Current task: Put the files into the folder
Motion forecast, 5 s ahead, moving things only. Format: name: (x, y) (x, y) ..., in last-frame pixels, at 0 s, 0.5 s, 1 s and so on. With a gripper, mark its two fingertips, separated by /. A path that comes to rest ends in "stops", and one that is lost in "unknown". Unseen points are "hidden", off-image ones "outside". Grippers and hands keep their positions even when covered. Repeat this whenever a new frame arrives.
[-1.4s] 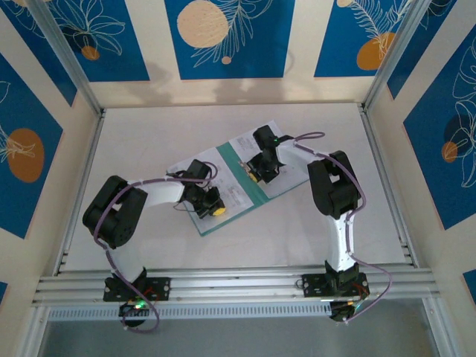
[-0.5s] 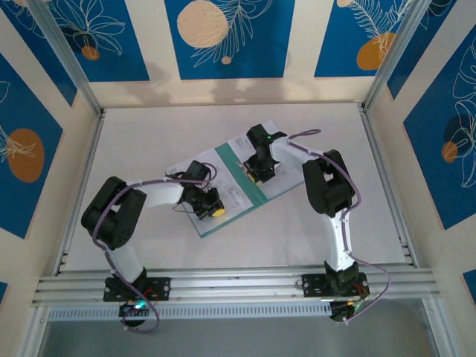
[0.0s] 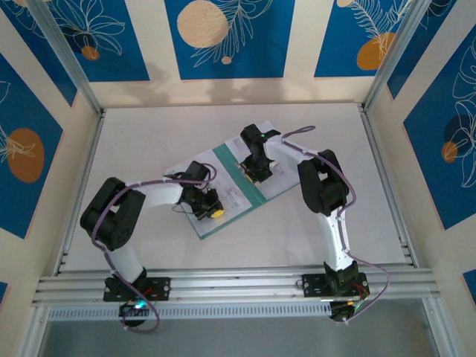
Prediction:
white printed sheet: (207, 191) (207, 191) (206, 191) (205, 191) (205, 191) (205, 191) (205, 191) (206, 191) (206, 191) (204, 190) (197, 188)
white printed sheet: (269, 160) (268, 161) (267, 162) (266, 162) (266, 162) (266, 162) (266, 162) (266, 162) (266, 162) (265, 163) (262, 168)
robot's left gripper: (222, 213)/(222, 213) (214, 208)/(219, 204) (196, 214)/(201, 210) (196, 215)/(201, 212) (196, 215)/(201, 212) (196, 215)/(201, 212) (197, 215)/(201, 212) (196, 215)/(201, 212) (197, 215)/(201, 212) (194, 214)/(200, 211) (178, 207)/(189, 203)
robot's right gripper: (252, 182)/(252, 183) (250, 183)/(251, 183) (249, 184)/(249, 185) (249, 185)/(249, 185) (248, 183)/(249, 184) (248, 185)/(248, 185) (248, 184)/(248, 185) (247, 182)/(247, 183) (241, 176)/(242, 177) (249, 177)/(252, 178) (240, 184)/(243, 185)

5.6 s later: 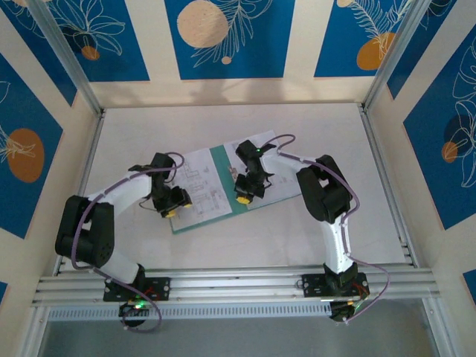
green folder: (228, 179) (247, 190) (257, 193) (258, 193) stops
white printed sheet: (196, 188) (210, 192) (219, 190) (221, 193) (221, 193) (221, 193) (221, 193) (223, 192) (225, 191) (225, 190) (225, 185)
white printed sheet: (262, 170) (285, 187) (294, 196) (295, 193) stops
robot's left gripper: (175, 213)/(187, 206) (186, 212)/(194, 206) (191, 203)/(201, 195) (186, 209)/(197, 203) (186, 220)/(199, 217) (188, 225)/(202, 223) (186, 233)/(200, 231) (190, 231)/(203, 228) (192, 224)/(203, 221) (194, 218)/(202, 216) (196, 215)/(201, 213)
robot's right gripper: (241, 201)/(242, 202) (254, 215)/(255, 216) (260, 219)/(261, 219) (265, 218)/(265, 219) stops

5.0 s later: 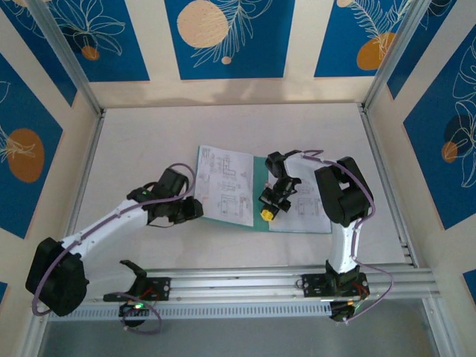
green folder: (260, 190) (260, 189) (260, 190) (242, 190) (235, 189) (239, 188) (249, 186) (257, 190) (250, 190) stops
white printed sheet: (225, 185) (226, 183) (225, 181) (207, 180) (203, 176) (215, 170) hidden hidden hidden hidden hidden
white printed sheet: (298, 195) (299, 196) (296, 199) (274, 198) (264, 197) (262, 196) (262, 196) (262, 196) (254, 190) stops
robot's left gripper: (196, 215)/(201, 213) (201, 210)/(201, 210) (197, 206)/(197, 206) (175, 207)/(175, 207) (174, 200)/(174, 200) (196, 192)/(197, 192) (235, 197)/(235, 197) (271, 205)/(273, 205) (278, 200)/(291, 201) (247, 175)/(266, 170) (170, 173)/(197, 167)
robot's right gripper: (266, 219)/(266, 219) (266, 219)/(266, 219) (259, 192)/(267, 195) (299, 193)/(302, 196) (294, 204)/(295, 205) (293, 205)/(294, 205) (293, 204)/(294, 205) (292, 204)/(293, 204) (302, 188)/(314, 196) (300, 159)/(324, 174) (304, 181)/(330, 185)

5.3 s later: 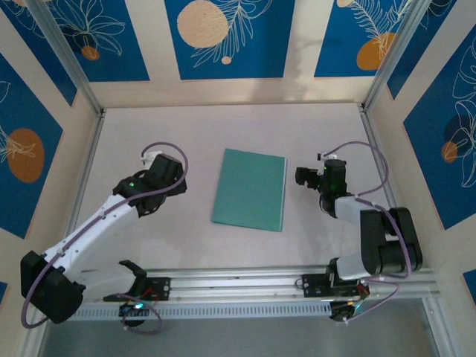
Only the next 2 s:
robot's left gripper: (147, 183)/(176, 178) (131, 188)/(161, 186) (136, 174)/(162, 176) (137, 176)/(164, 176) (137, 166)/(163, 166)

